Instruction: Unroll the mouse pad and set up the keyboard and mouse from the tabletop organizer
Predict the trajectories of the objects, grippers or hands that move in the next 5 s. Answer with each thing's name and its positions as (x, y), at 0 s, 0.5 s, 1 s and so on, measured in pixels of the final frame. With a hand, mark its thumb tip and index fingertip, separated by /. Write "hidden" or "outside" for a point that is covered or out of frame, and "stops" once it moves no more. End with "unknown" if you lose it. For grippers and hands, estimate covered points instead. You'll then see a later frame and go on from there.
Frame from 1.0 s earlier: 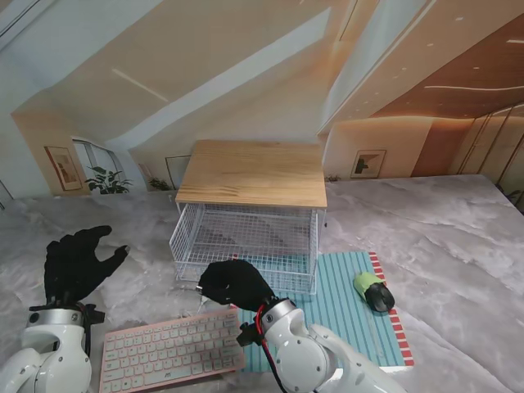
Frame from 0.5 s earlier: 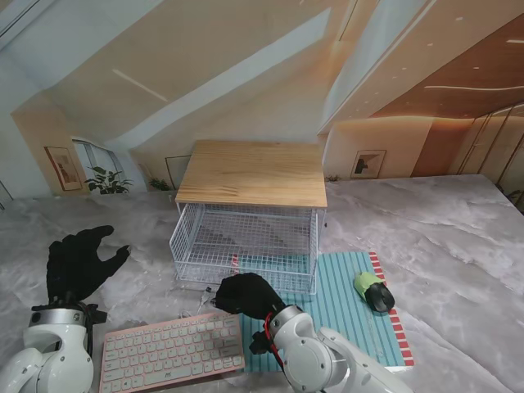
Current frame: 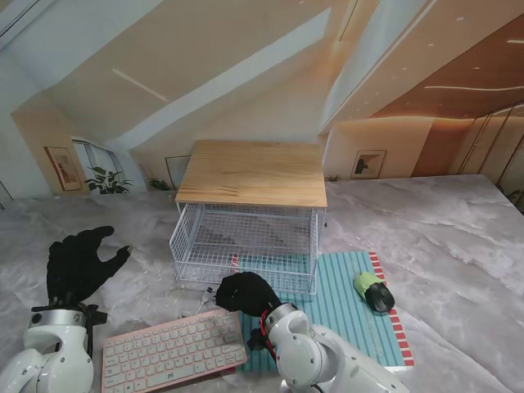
white wire basket drawer: (246, 244) (248, 241) (250, 238) (252, 234) (253, 230) (254, 226) (254, 223) (254, 221) stops
right hand: (218, 303)/(220, 296) (221, 298)/(223, 291) (224, 291)/(226, 284) (227, 282)/(228, 276) (230, 274)/(231, 267) (232, 265)/(233, 259) (234, 258)/(235, 252) (236, 252)/(237, 246) (238, 247)/(238, 241) (241, 246)/(240, 239) (243, 245)/(240, 237)

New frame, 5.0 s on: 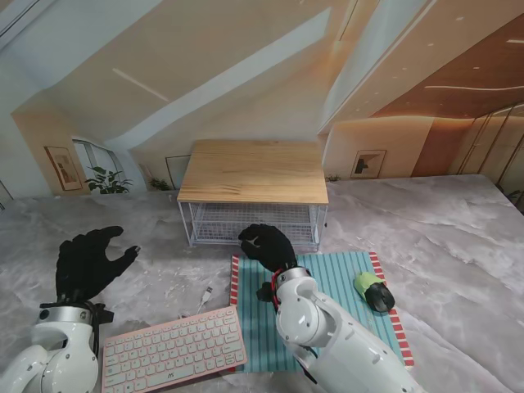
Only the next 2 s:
left hand: (138, 248)/(122, 229) (158, 258)/(148, 237) (172, 268)/(165, 247) (176, 270)/(170, 249) (179, 270)/(173, 250)
right hand: (243, 245)/(240, 237) (277, 259)/(275, 244) (293, 276)/(292, 256) (294, 284)/(294, 265) (294, 287)/(294, 268)

